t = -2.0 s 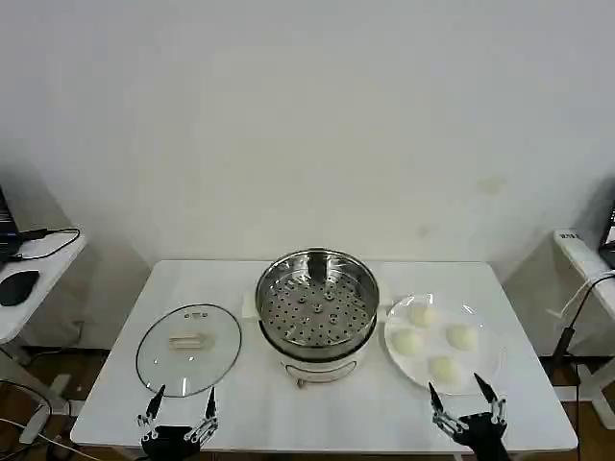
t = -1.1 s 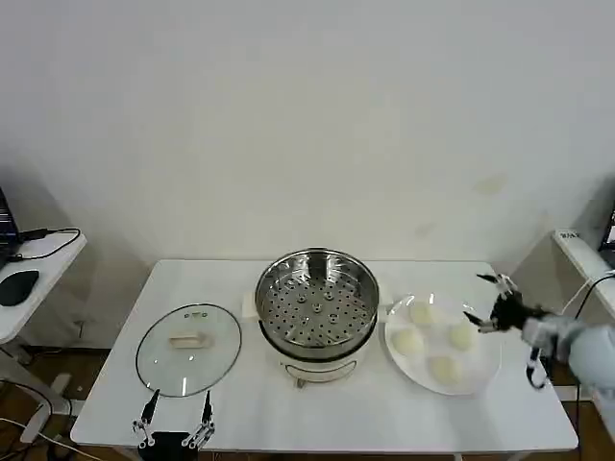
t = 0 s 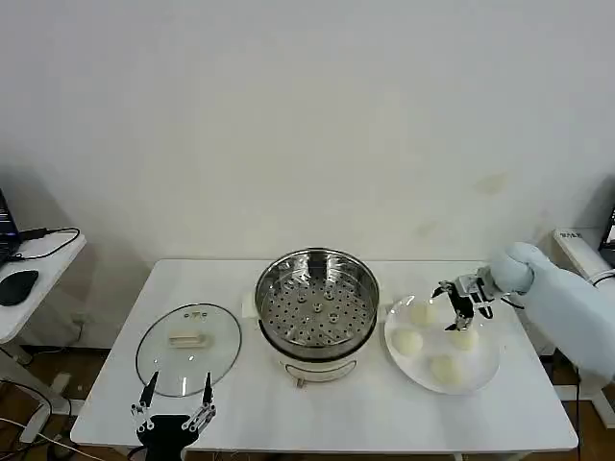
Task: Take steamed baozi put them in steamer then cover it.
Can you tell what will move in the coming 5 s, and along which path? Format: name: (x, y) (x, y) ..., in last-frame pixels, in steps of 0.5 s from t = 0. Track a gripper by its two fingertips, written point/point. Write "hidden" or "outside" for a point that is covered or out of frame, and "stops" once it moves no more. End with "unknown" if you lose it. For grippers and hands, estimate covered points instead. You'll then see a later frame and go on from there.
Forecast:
white baozi: (422, 314) (422, 314) (422, 314) (423, 313) (424, 309) (415, 268) (362, 228) (310, 256) (310, 269) (312, 275) (313, 280)
robot's left gripper: (163, 368)/(208, 369) (163, 366)/(209, 366) (167, 364)/(213, 365) (169, 364)/(216, 364) (172, 365)/(219, 366) (174, 369)/(219, 371) (176, 369)/(219, 371) (141, 361)/(185, 357) (122, 356)/(166, 350) (120, 357)/(165, 350) (127, 354)/(171, 348)
robot's right gripper: (439, 330)/(429, 303) (432, 330)/(422, 304) (426, 328)/(418, 307) (427, 326)/(420, 308) (428, 320)/(423, 304) (420, 272)/(413, 256) (359, 238)/(348, 222) (319, 265)/(303, 253) (320, 277)/(303, 270) (330, 287)/(302, 279) (330, 275)/(301, 268)

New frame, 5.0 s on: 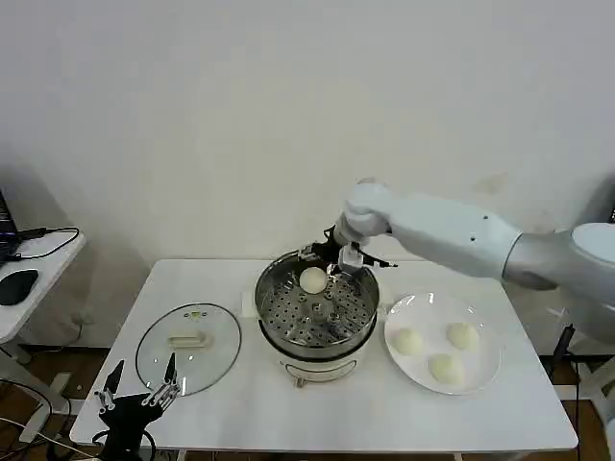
white baozi: (407, 342) (407, 342) (407, 342) (407, 342) (407, 342) (407, 342) (403, 305) (399, 268) (351, 253) (303, 284) (286, 302)
robot's left gripper: (127, 354)/(171, 348) (120, 337)/(165, 331) (118, 321)/(163, 315) (116, 316)/(161, 311) (116, 315)/(162, 310) (118, 314)/(164, 309) (120, 314)/(165, 309) (120, 312)/(165, 307) (115, 305)/(160, 300) (112, 298)/(157, 293) (112, 297)/(157, 292)
robot's right gripper: (330, 275)/(301, 268) (388, 257)/(360, 239) (429, 325)/(409, 297) (424, 355)/(409, 326) (415, 357)/(403, 329) (410, 355)/(401, 334) (413, 347)/(406, 328) (410, 287)/(403, 267) (347, 264)/(340, 242) (299, 303)/(295, 280) (284, 317)/(282, 295)

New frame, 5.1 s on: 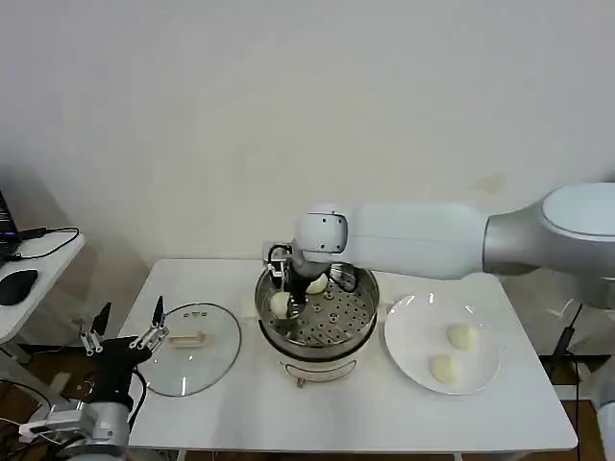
white baozi: (445, 369) (445, 369) (445, 369) (445, 369) (445, 369) (445, 369) (445, 369) (445, 369) (444, 368) (443, 338) (426, 288)
robot's left gripper: (111, 298)/(157, 293) (111, 299)/(157, 293) (115, 297)/(161, 292) (119, 303)/(164, 299) (129, 313)/(172, 310) (137, 320)/(180, 317) (138, 322)/(181, 319) (134, 322)/(177, 319) (134, 322)/(177, 318) (134, 321)/(177, 318) (130, 326)/(173, 322)
robot's right gripper: (283, 318)/(281, 296) (284, 322)/(281, 294) (288, 310)/(286, 279) (349, 267)/(340, 235) (431, 298)/(417, 268) (452, 355)/(436, 325) (461, 383)/(445, 352) (456, 384)/(442, 354) (446, 381)/(438, 360) (448, 369)/(441, 348) (428, 290)/(421, 268)

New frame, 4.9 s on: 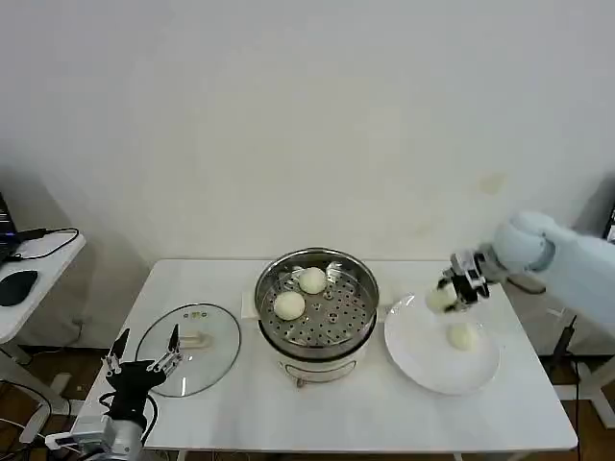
white baozi: (441, 299) (368, 244) (321, 283) (316, 311) (318, 327) stops
robot's left gripper: (131, 324)/(174, 320) (128, 327)/(170, 322) (116, 328)/(159, 321) (107, 330)/(151, 322) (109, 329)/(152, 321) (109, 329)/(152, 321) (107, 326)/(150, 319) (119, 316)/(163, 311) (134, 317)/(177, 314) (132, 320)/(176, 317) (127, 324)/(171, 320)
robot's right gripper: (438, 308)/(432, 287) (364, 259)/(354, 238) (325, 299)/(307, 282) (326, 329)/(305, 318) (329, 335)/(307, 327) (335, 340)/(303, 328) (338, 317)/(307, 302) (404, 283)/(381, 259) (471, 319)/(456, 289) (486, 351)/(473, 321) (476, 351)/(466, 322)

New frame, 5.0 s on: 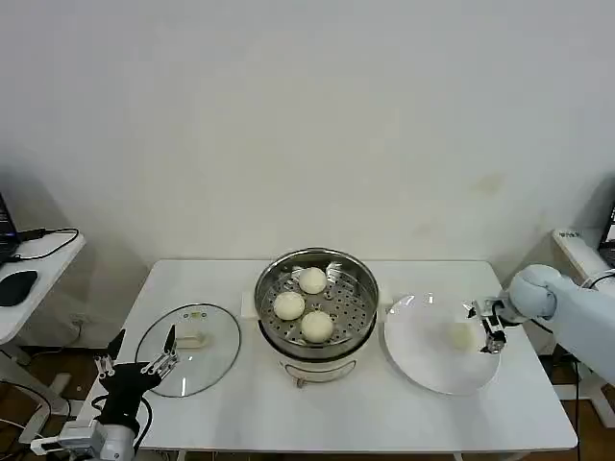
white baozi: (462, 336) (462, 336) (464, 321) (465, 305) (411, 285) (365, 271) (352, 287) (346, 294) stops
robot's left gripper: (127, 324)/(171, 320) (126, 325)/(170, 321) (126, 325)/(169, 321) (124, 324)/(168, 320) (129, 321)/(172, 318) (129, 316)/(172, 311) (125, 314)/(168, 309) stops
robot's right gripper: (476, 351)/(466, 322) (468, 352)/(460, 326) (462, 348)/(457, 329) (465, 318)/(460, 297) (414, 274)/(409, 251) (360, 287)/(358, 263) (346, 303)/(345, 280) (346, 307)/(347, 286) (342, 310)/(342, 290) (339, 312)/(341, 283) (336, 278)/(339, 247)

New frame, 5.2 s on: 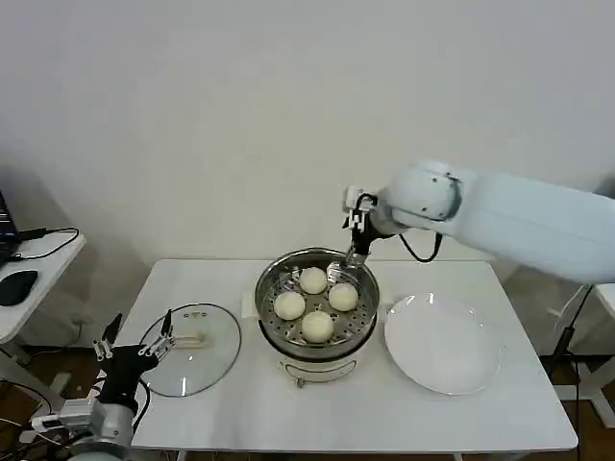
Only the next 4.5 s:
robot's left gripper: (124, 308)/(167, 304) (125, 311)/(167, 311) (118, 313)/(161, 317) (122, 309)/(154, 325) (171, 323)/(180, 345) (186, 327)/(189, 349) (185, 319)/(187, 340) (186, 313)/(187, 334) (189, 324)/(189, 324) (191, 325)/(191, 325)
robot's right gripper: (336, 262)/(340, 229) (364, 209)/(381, 172) (342, 178)/(380, 147) (500, 272)/(542, 267) (561, 308)/(610, 312) (567, 317)/outside (567, 321)/outside (569, 322)/outside stops

